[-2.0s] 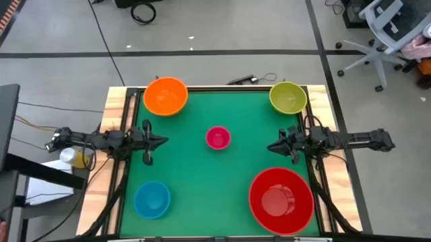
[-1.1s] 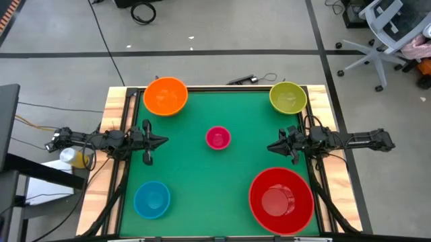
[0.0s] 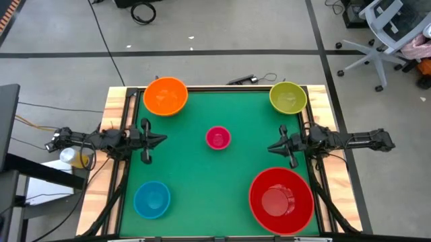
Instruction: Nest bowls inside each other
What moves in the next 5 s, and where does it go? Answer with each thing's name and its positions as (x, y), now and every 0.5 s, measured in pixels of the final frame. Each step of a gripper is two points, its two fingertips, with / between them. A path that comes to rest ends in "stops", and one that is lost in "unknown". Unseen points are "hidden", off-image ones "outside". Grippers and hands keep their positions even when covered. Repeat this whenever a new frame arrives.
orange bowl: (166, 96) (166, 96) (166, 96) (166, 96) (166, 96) (166, 96) (166, 97) (166, 99) (166, 99) (173, 104) (210, 128)
robot's left gripper: (166, 137)/(166, 137) (165, 135)/(165, 136) (172, 136)/(173, 140) (173, 123)/(177, 130) (173, 120)/(177, 128) (167, 113)/(171, 121) (166, 114)/(170, 121) (169, 116)/(175, 123) (163, 120)/(168, 127) (164, 121)/(169, 128) (168, 123)/(173, 131)
robot's right gripper: (269, 151)/(268, 149) (270, 142)/(270, 140) (264, 133)/(264, 131) (244, 129)/(246, 121) (213, 127)/(217, 118) (209, 134)/(213, 126) (207, 134)/(210, 126) (188, 100)/(194, 97) (181, 101)/(187, 99) (185, 99)/(187, 99) (197, 89)/(198, 88)

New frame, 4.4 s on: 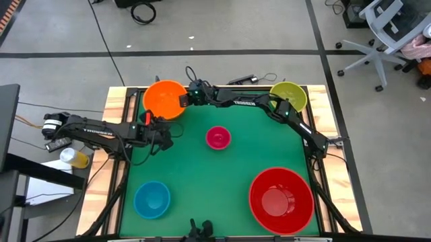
orange bowl: (165, 99) (203, 123) (241, 147) (275, 172) (283, 188) (283, 193) stops
lime green bowl: (288, 97) (288, 97) (288, 97) (288, 97) (288, 97) (288, 97) (288, 97) (289, 97) (290, 102) (291, 118) (291, 148)
robot's left gripper: (164, 121)/(169, 128) (166, 124)/(171, 131) (170, 128)/(174, 137) (173, 134)/(176, 144) (176, 136)/(179, 145) (180, 136)/(183, 146) (184, 137)/(187, 146) (181, 140)/(184, 149) (180, 139)/(183, 148) (181, 134)/(184, 143) (192, 131)/(194, 140)
robot's right gripper: (183, 98)/(186, 98) (192, 91)/(192, 91) (241, 102)/(242, 102) (282, 151)/(282, 151) (287, 171)/(288, 167) (276, 144)/(279, 137) (274, 111)/(281, 105) (272, 110)/(278, 105) (275, 109)/(276, 109) (278, 135)/(278, 135) (281, 164)/(282, 163)

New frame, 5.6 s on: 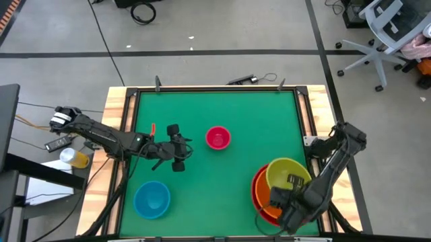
lime green bowl: (288, 178) (285, 188) (283, 193) stops
robot's left gripper: (192, 141)/(194, 150) (182, 150)/(182, 159) (152, 173)/(153, 182) (148, 175)/(150, 184) (150, 172)/(152, 181) (154, 174)/(156, 184) (156, 180)/(157, 190) (157, 183)/(157, 188) (163, 181)/(163, 181) (163, 181)/(163, 181) (150, 180)/(152, 190)
robot's right gripper: (285, 204)/(285, 203) (278, 209)/(280, 199) (246, 178)/(250, 168) (211, 175)/(213, 166) (180, 175)/(183, 167) (163, 188)/(165, 179) (165, 193)/(167, 183) (167, 195)/(168, 187) (168, 196)/(168, 188) (165, 191)/(166, 184) (165, 190)/(166, 183)

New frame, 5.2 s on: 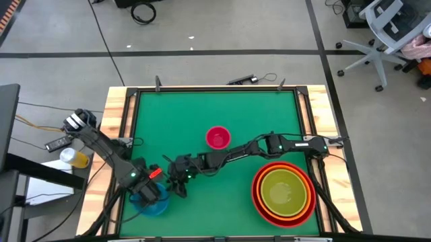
blue bowl: (149, 198) (143, 204) (155, 187) (165, 171) (194, 169) (247, 174) (280, 188) (282, 192) stops
small pink bowl: (218, 138) (218, 138) (218, 138) (218, 138) (218, 138) (218, 138) (218, 138) (218, 138) (218, 138) (209, 141) (207, 142)
robot's left gripper: (146, 177)/(149, 190) (141, 182)/(143, 189) (152, 170)/(153, 171) (159, 160)/(160, 160) (169, 160)/(172, 166) (186, 159)/(189, 173) (193, 161)/(196, 174) (205, 158)/(208, 171) (203, 155)/(206, 166) (198, 156)/(201, 167) (194, 150)/(199, 160)
robot's right gripper: (166, 192)/(166, 185) (166, 193)/(166, 185) (170, 170)/(172, 162) (174, 162)/(178, 154) (201, 152)/(201, 151) (251, 160)/(251, 159) (285, 179)/(285, 178) (276, 177)/(278, 170) (233, 134)/(238, 129) (224, 137)/(228, 133) (218, 133)/(222, 130)

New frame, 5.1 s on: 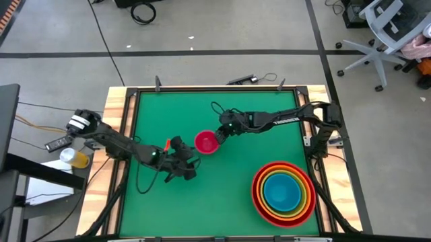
small pink bowl: (207, 142) (217, 144) (228, 147) (241, 156) (258, 171) (274, 185) (281, 191) stops
robot's left gripper: (195, 149)/(199, 159) (201, 148)/(205, 158) (203, 151)/(207, 161) (200, 150)/(204, 161) (200, 151)/(204, 163) (198, 148)/(202, 160) (188, 143)/(191, 153) (177, 141)/(178, 145) (171, 148)/(171, 148) (168, 144)/(168, 144) (166, 143)/(166, 143)
robot's right gripper: (215, 132)/(220, 129) (215, 140)/(218, 136) (224, 139)/(225, 138) (257, 159)/(257, 158) (281, 186)/(281, 184) (281, 186)/(282, 180) (267, 153)/(269, 149) (256, 143)/(256, 143) (269, 142)/(269, 142) (275, 136)/(275, 136) (270, 137)/(270, 137)

